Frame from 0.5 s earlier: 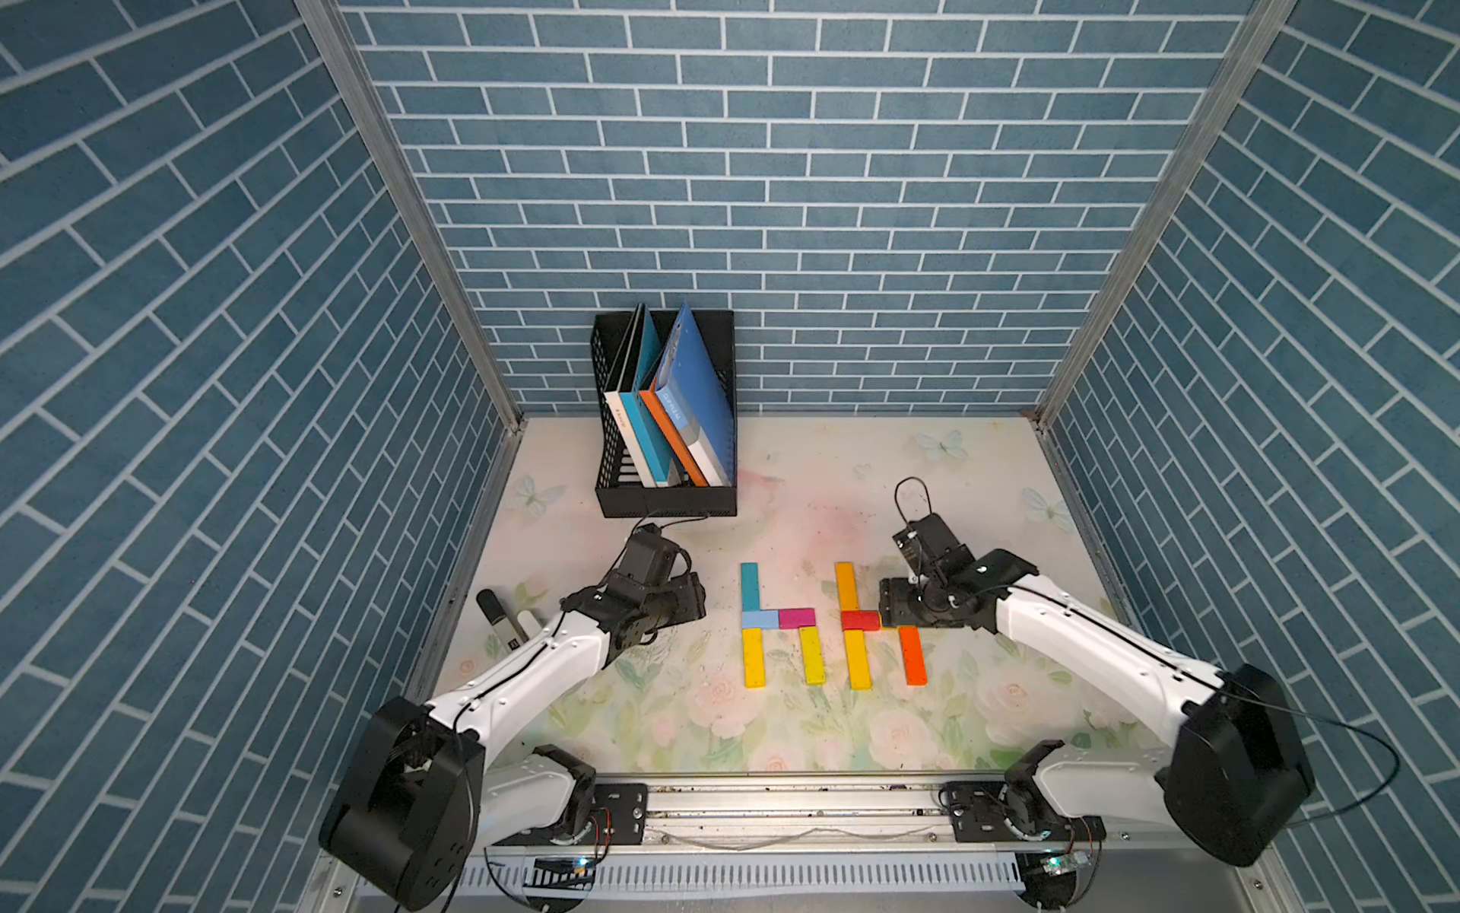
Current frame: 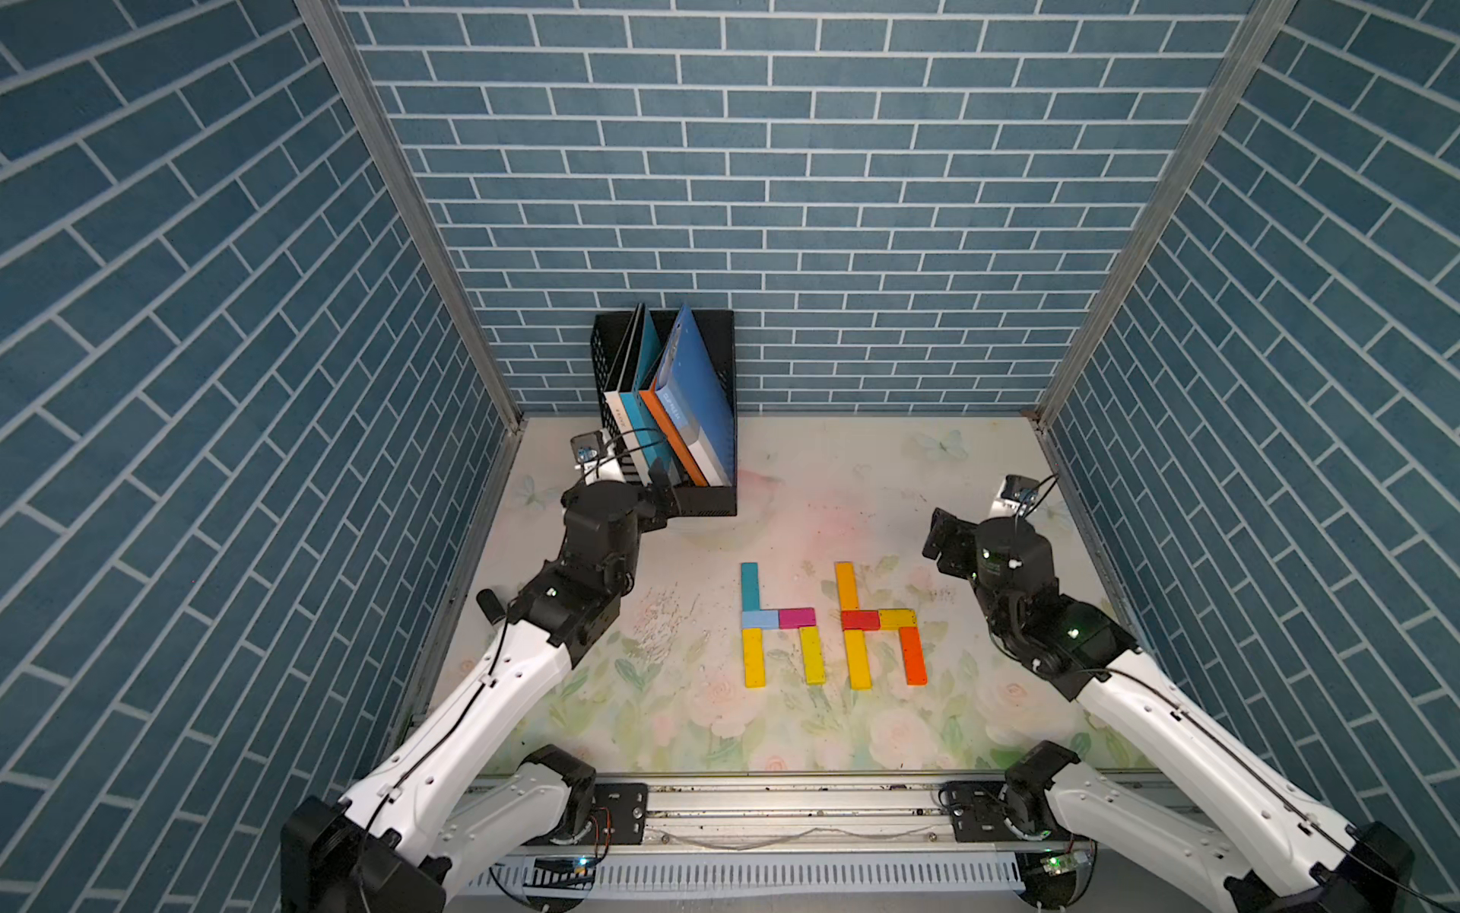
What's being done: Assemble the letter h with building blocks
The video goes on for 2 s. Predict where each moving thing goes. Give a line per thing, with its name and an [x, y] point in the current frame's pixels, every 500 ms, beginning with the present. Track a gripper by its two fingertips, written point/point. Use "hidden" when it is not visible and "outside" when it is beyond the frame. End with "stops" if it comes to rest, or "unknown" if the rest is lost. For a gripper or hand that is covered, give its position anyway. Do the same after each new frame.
robot's left gripper: [604, 476]/[662, 464] [518, 549]/[575, 524] [552, 546]/[609, 535] [561, 534]/[618, 527] [561, 533]/[618, 527]
robot's right gripper: [935, 512]/[989, 526] [1041, 570]/[1095, 605] [998, 548]/[1053, 567] [976, 536]/[1034, 545] [975, 536]/[1033, 544]

